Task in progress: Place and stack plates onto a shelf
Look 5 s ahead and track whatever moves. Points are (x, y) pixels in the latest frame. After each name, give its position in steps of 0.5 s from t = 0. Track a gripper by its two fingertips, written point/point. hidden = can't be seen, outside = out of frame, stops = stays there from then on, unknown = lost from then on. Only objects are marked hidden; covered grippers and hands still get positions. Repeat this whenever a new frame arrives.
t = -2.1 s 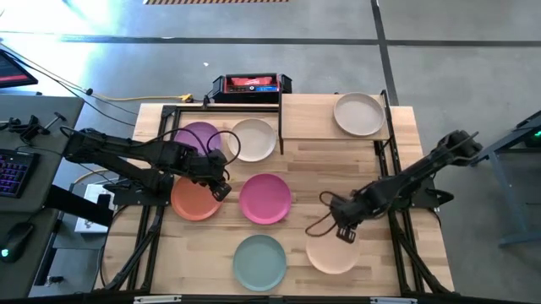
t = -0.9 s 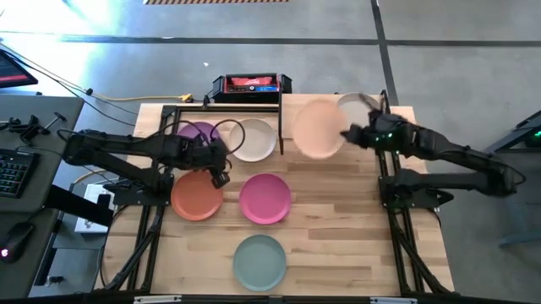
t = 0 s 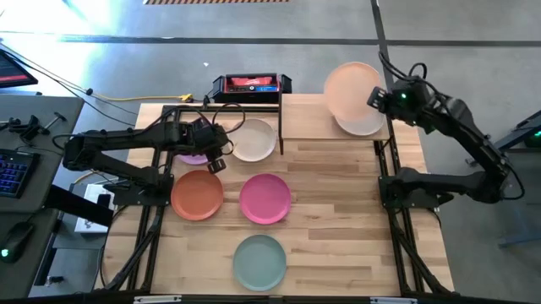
peach plate: (354, 91) (358, 104) (357, 109) stops
robot's left gripper: (220, 142)/(222, 148) (220, 144)/(223, 150) (220, 144)/(223, 150) (220, 144)/(223, 150) (220, 144)/(223, 150) (220, 145)/(223, 151) (220, 145)/(223, 151) (221, 150)/(223, 156) (216, 161)/(218, 166) (220, 179)/(223, 184) (237, 210)/(240, 214)
robot's right gripper: (378, 102)/(378, 102) (378, 117)/(378, 117) (377, 123)/(377, 123) (380, 122)/(380, 122) (380, 122)/(380, 122) (379, 123)/(379, 123) (376, 122)/(379, 125) (366, 127)/(369, 130) (349, 141)/(352, 143) (331, 165)/(334, 165) (322, 192)/(324, 190)

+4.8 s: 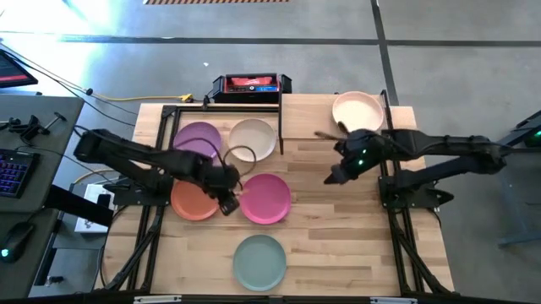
teal plate: (260, 263) (260, 263) (260, 263) (260, 263) (258, 263) (260, 255) (263, 246) (268, 225) (271, 212) (274, 209) (283, 208)
robot's left gripper: (231, 198)/(234, 203) (241, 225)/(244, 230) (241, 238)/(245, 243) (240, 240)/(244, 245) (242, 243)/(243, 243) (245, 240)/(245, 240) (250, 223)/(250, 223) (253, 202)/(253, 202) (256, 190)/(256, 190) (258, 189)/(258, 189) (266, 189)/(266, 189)
robot's right gripper: (325, 183)/(327, 181) (321, 199)/(323, 196) (320, 198)/(322, 195) (320, 198)/(322, 195) (319, 197)/(321, 194) (319, 197)/(321, 194) (318, 197)/(320, 194) (308, 198)/(311, 194) (302, 199)/(305, 196) (298, 196)/(301, 193) (299, 195)/(302, 192)

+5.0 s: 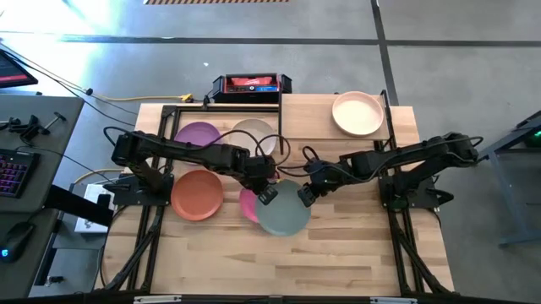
teal plate: (283, 208) (282, 208) (283, 208) (287, 209) (290, 201) (299, 169) (318, 135) (346, 112) (356, 108) stops
robot's left gripper: (266, 189)/(266, 189) (264, 188)/(265, 189) (264, 187)/(266, 189) (268, 188)/(271, 192) (261, 184)/(264, 188) (248, 157)/(251, 161) (228, 139)/(230, 144) (222, 131)/(224, 137) stops
robot's right gripper: (299, 195)/(302, 192) (302, 193)/(302, 193) (302, 193)/(302, 193) (305, 194)/(305, 194) (309, 186)/(309, 186) (316, 166)/(316, 166) (342, 133)/(342, 133) (369, 119)/(369, 119) (379, 119)/(379, 119) stops

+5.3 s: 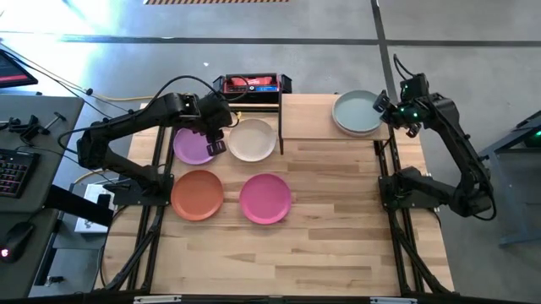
robot's left gripper: (221, 128)/(222, 133) (221, 128)/(222, 133) (221, 128)/(222, 133) (221, 128)/(222, 133) (221, 128)/(222, 133) (221, 128)/(222, 133) (221, 128)/(222, 133) (221, 128)/(222, 133) (221, 128)/(222, 133) (216, 141)/(218, 146) (206, 162)/(208, 166)
robot's right gripper: (380, 118)/(382, 119) (376, 118)/(380, 121) (376, 123)/(379, 126) (375, 122)/(378, 124) (374, 123)/(377, 125) (345, 116)/(348, 117) (324, 126)/(328, 126) (331, 128)/(334, 128) (334, 127)/(337, 128) (308, 143)/(310, 144) (295, 179)/(299, 178)

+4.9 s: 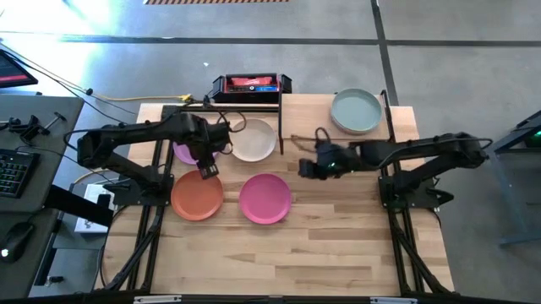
pink plate: (265, 198) (265, 198) (265, 198) (265, 198) (266, 198) (267, 200) (269, 202) (273, 197) (284, 163) (295, 129) (304, 99)
robot's left gripper: (206, 159)/(208, 164) (209, 168)/(212, 172) (209, 173)/(212, 177) (210, 173)/(213, 177) (215, 173)/(218, 177) (215, 173)/(218, 177) (215, 171)/(218, 176) (215, 171)/(218, 176) (215, 171)/(218, 176) (219, 165)/(221, 170) (219, 161)/(221, 166)
robot's right gripper: (299, 173)/(302, 173) (287, 189)/(291, 189) (289, 194)/(293, 193) (289, 195)/(292, 194) (288, 194)/(291, 193) (287, 195)/(290, 194) (289, 195)/(289, 195) (292, 189)/(292, 189) (305, 170)/(305, 170) (322, 128)/(322, 128) (329, 104)/(329, 104)

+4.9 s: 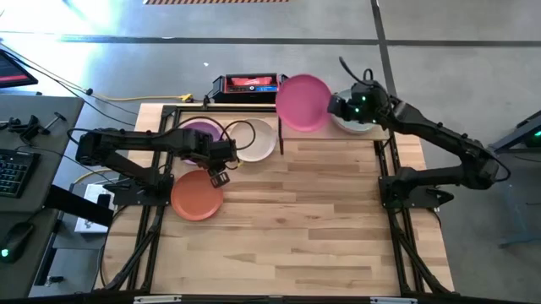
pink plate: (303, 102) (308, 89) (300, 100) (305, 106) (306, 105) (309, 105) (309, 109) stops
robot's right gripper: (328, 107)/(328, 107) (332, 95)/(332, 95) (324, 104)/(324, 104) (329, 108)/(329, 108) (331, 107)/(331, 107) (332, 107)/(332, 107) (331, 111)/(331, 111) (332, 112)/(332, 112) (332, 112)/(332, 112) (328, 109)/(331, 111) (319, 118)/(323, 119)

